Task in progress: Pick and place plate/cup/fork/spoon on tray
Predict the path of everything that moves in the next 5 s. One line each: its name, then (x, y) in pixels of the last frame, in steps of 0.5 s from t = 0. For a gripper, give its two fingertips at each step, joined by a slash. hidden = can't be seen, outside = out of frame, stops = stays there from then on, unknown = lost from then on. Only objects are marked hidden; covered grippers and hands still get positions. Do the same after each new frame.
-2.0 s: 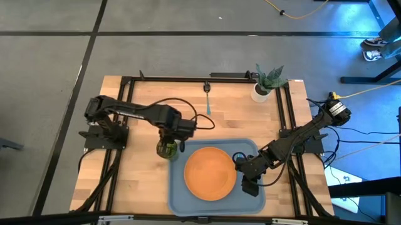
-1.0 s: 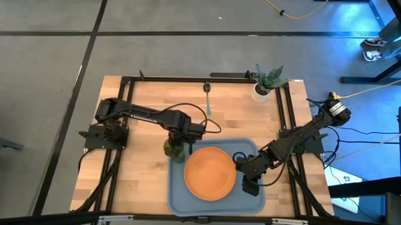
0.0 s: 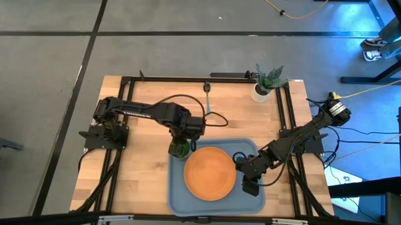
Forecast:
robot's left gripper: (184, 138)/(183, 141) (184, 125)/(184, 128) (183, 116)/(184, 119) (181, 110)/(182, 113) (181, 102)/(182, 104) (180, 94)/(181, 97) (179, 89)/(180, 91) (181, 99)/(182, 101) (166, 119)/(166, 120) (155, 137)/(155, 137) (154, 132)/(154, 132)
robot's right gripper: (243, 185)/(243, 182) (242, 174)/(243, 171) (233, 128)/(235, 126) (210, 103)/(213, 102) (207, 101)/(210, 100) (207, 100)/(209, 99) (208, 104)/(210, 103) (234, 118)/(234, 117) (249, 131)/(249, 131) (250, 146)/(250, 146) (229, 122)/(229, 121)

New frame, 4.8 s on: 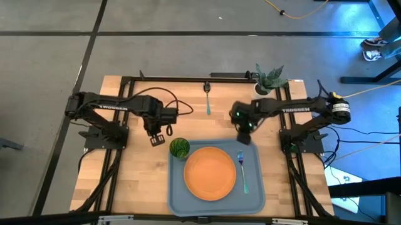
robot's right gripper: (238, 135)/(238, 135) (220, 104)/(220, 103) (210, 97)/(210, 97) (208, 96)/(208, 96) (208, 94)/(210, 93) (206, 96)/(209, 95) (207, 96)/(210, 95) (206, 98)/(209, 98) (208, 100)/(211, 99) (212, 88)/(215, 87) (210, 85)/(212, 84)

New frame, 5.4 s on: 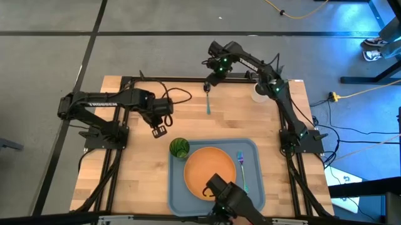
robot's left gripper: (160, 124)/(160, 124) (175, 99)/(175, 99) (195, 92)/(195, 92) (206, 100)/(206, 100) (206, 99)/(206, 99) (205, 99)/(205, 99) (206, 100)/(206, 100) (205, 87)/(205, 87) (201, 85)/(201, 85) (203, 87)/(203, 87) (206, 86)/(206, 86)
robot's right gripper: (214, 85)/(215, 84) (222, 77)/(222, 77) (235, 70)/(236, 70) (242, 69)/(242, 69) stops

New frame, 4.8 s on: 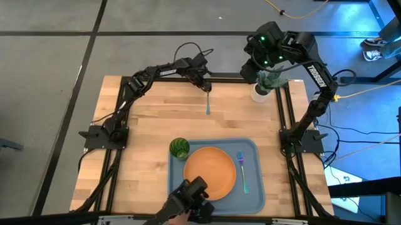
robot's left gripper: (204, 87)/(204, 87) (209, 86)/(209, 86) (202, 83)/(202, 83) (193, 85)/(193, 85) (184, 81)/(184, 81) stops
robot's right gripper: (243, 68)/(243, 68) (243, 68)/(243, 68) (244, 67)/(244, 67) (237, 87)/(238, 86) (216, 87)/(217, 86) (210, 93)/(213, 92) (208, 97)/(211, 97) (209, 97)/(212, 97) (208, 97)/(211, 97) (209, 82)/(212, 82) (212, 82)/(215, 81)

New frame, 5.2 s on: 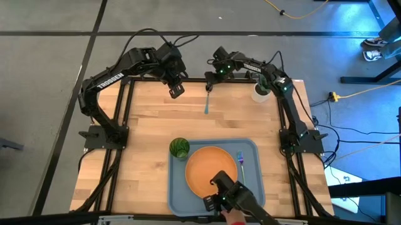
spoon with blue handle: (208, 97) (208, 97) (209, 96) (214, 94) (224, 96) (229, 100) (238, 115) (254, 145) (255, 166) (254, 170) (254, 173)
robot's right gripper: (212, 84)/(214, 84) (210, 85)/(213, 84) (211, 86)/(212, 85) (213, 81)/(213, 81) (223, 82)/(223, 82) (226, 80)/(226, 80) (237, 94)/(237, 94) (261, 126)/(261, 126) (253, 150)/(253, 150) (255, 156)/(255, 156) (252, 154)/(252, 154)

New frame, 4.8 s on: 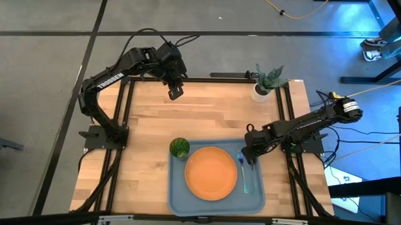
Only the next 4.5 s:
green cup: (179, 149) (179, 149) (179, 149) (179, 149) (179, 149) (179, 149) (180, 152) (181, 158) stops
robot's left gripper: (183, 85)/(183, 85) (183, 85)/(183, 85) (183, 85)/(183, 85) (183, 85)/(183, 85) (168, 102)/(168, 102) (155, 136)/(155, 136) (163, 174)/(163, 174) (177, 191)/(177, 191) (180, 192)/(180, 192) (180, 183)/(180, 183)
robot's right gripper: (252, 156)/(252, 156) (252, 154)/(252, 154) (250, 156)/(251, 155) (253, 155)/(254, 154) (255, 150)/(256, 149) (255, 150)/(255, 150) (252, 157)/(252, 157) (251, 151)/(251, 151) (246, 152)/(246, 152) (243, 153)/(243, 153)

